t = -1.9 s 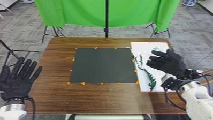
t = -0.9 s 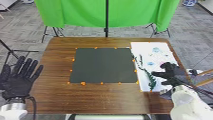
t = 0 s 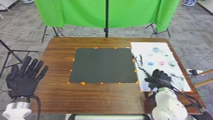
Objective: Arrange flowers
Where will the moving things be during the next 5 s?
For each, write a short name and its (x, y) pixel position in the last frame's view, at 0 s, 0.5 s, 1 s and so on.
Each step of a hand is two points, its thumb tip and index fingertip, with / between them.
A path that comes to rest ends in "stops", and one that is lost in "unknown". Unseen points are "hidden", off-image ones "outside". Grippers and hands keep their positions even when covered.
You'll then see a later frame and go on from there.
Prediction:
green fern sprig: (150, 79) (151, 80) (151, 82) (139, 71) (120, 60) (94, 65) (88, 70) (87, 73) stops
left robot hand: (16, 65)/(29, 56) (17, 65)/(30, 57) (18, 66)/(32, 58) (9, 68)/(23, 60) (1, 70)/(15, 62) (1, 69)/(15, 60) (6, 66)/(20, 58) (12, 64)/(26, 56) (14, 64)/(27, 56) (15, 64)/(28, 56) (13, 65)/(27, 57)
right robot hand: (145, 80)/(154, 72) (146, 80)/(153, 73) (148, 81)/(153, 74) (134, 69)/(139, 62) (115, 58)/(119, 51) (89, 64)/(92, 56) (82, 70)/(85, 61) (80, 73)/(82, 65) (80, 74)/(84, 65) (80, 73)/(85, 63) (80, 70)/(87, 59)

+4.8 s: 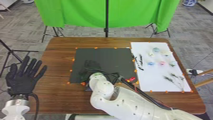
branching sprig with yellow-green buds: (175, 81) (175, 81) hidden hidden (175, 81) (175, 80) (162, 72) (128, 63) (105, 70) (100, 75) (101, 75)
left robot hand: (14, 64)/(27, 56) (12, 67)/(26, 60) (11, 69)/(25, 61) (10, 70)/(24, 61) (8, 71)/(23, 62) (9, 71)/(23, 63) (10, 72)/(23, 64) (14, 71)/(27, 64) (24, 68)/(37, 61) (31, 67)/(44, 62) (31, 68)/(44, 63)
right robot hand: (79, 73)/(86, 62) (82, 65)/(90, 54) (144, 64)/(143, 55) (164, 71)/(163, 64) (173, 81)/(174, 76) (170, 83)/(174, 78) (161, 74)/(164, 69) (130, 63)/(133, 59) (105, 71)/(107, 66) (99, 78)/(101, 72) (98, 74)/(100, 69)

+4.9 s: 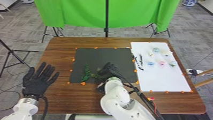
left robot hand: (32, 67)/(45, 62) (27, 69)/(40, 63) (25, 70)/(37, 64) (24, 70)/(35, 64) (23, 71)/(35, 65) (23, 72)/(35, 66) (22, 73)/(34, 66) (21, 73)/(33, 66) (23, 73)/(35, 66) stops
right robot hand: (98, 76)/(99, 72) (97, 66)/(103, 59) (101, 74)/(105, 65) (106, 82)/(107, 70) (106, 89)/(106, 72) (106, 90)/(107, 71) (111, 75)/(116, 63) (135, 55)/(142, 48) (137, 59)/(146, 48) (134, 62)/(141, 49) (135, 63)/(140, 50)

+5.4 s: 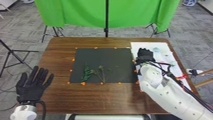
dark forked sprig: (137, 62) (139, 62) (140, 62) (142, 62) (141, 62) (132, 64) (127, 66) (123, 68) (119, 70) stops
left robot hand: (24, 73)/(36, 66) (24, 73)/(36, 67) (24, 74)/(36, 67) (25, 74)/(37, 67) (26, 73)/(38, 67) (26, 74)/(38, 68) (29, 73)/(41, 67) (32, 72)/(44, 66) (35, 71)/(47, 66) (37, 70)/(49, 65) (37, 70)/(49, 65)
right robot hand: (135, 63)/(139, 50) (135, 57)/(140, 46) (137, 60)/(143, 49) (139, 64)/(143, 52) (138, 62)/(141, 52) (136, 62)/(141, 51) (130, 64)/(134, 55) (122, 66)/(126, 60) (116, 68)/(119, 64) (116, 68)/(118, 64) (121, 69)/(124, 63)

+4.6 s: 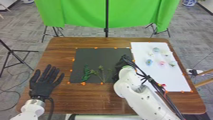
blue flower: (149, 62) (149, 62) (149, 62) (149, 62) (149, 62) (149, 62) (149, 62) (149, 62) hidden (141, 62) (106, 57)
left robot hand: (38, 70)/(50, 65) (37, 71)/(48, 66) (36, 72)/(47, 66) (35, 73)/(47, 67) (35, 73)/(47, 68) (35, 74)/(47, 69) (35, 74)/(47, 69) (35, 75)/(46, 69) (35, 74)/(47, 69) (35, 75)/(47, 69) (37, 75)/(49, 70)
right robot hand: (115, 68)/(117, 64) (122, 69)/(125, 63) (129, 71)/(133, 62) (132, 73)/(137, 63) (131, 74)/(136, 65) (131, 76)/(135, 67) (134, 73)/(138, 64) (140, 67)/(143, 59) (144, 68)/(146, 61) (139, 65)/(140, 59) (105, 61)/(104, 55)

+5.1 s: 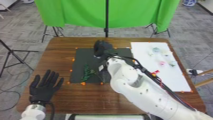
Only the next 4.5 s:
blue flower: (98, 56) (73, 66) hidden hidden hidden hidden (76, 74) (76, 74) hidden hidden
left robot hand: (38, 75)/(49, 70) (40, 72)/(51, 67) (39, 69)/(51, 65) (32, 68)/(44, 62) (31, 67)/(43, 61) (31, 67)/(43, 61) (31, 67)/(42, 62) (23, 69)/(35, 63) (24, 70)/(36, 64) (27, 70)/(39, 64)
right robot hand: (97, 60)/(95, 54) (73, 68)/(70, 64) (71, 69)/(68, 66) (73, 73)/(70, 68) (74, 74)/(71, 68) (74, 74)/(71, 67) (75, 70)/(73, 62) (72, 73)/(66, 64) (70, 82)/(64, 74) (73, 81)/(70, 72)

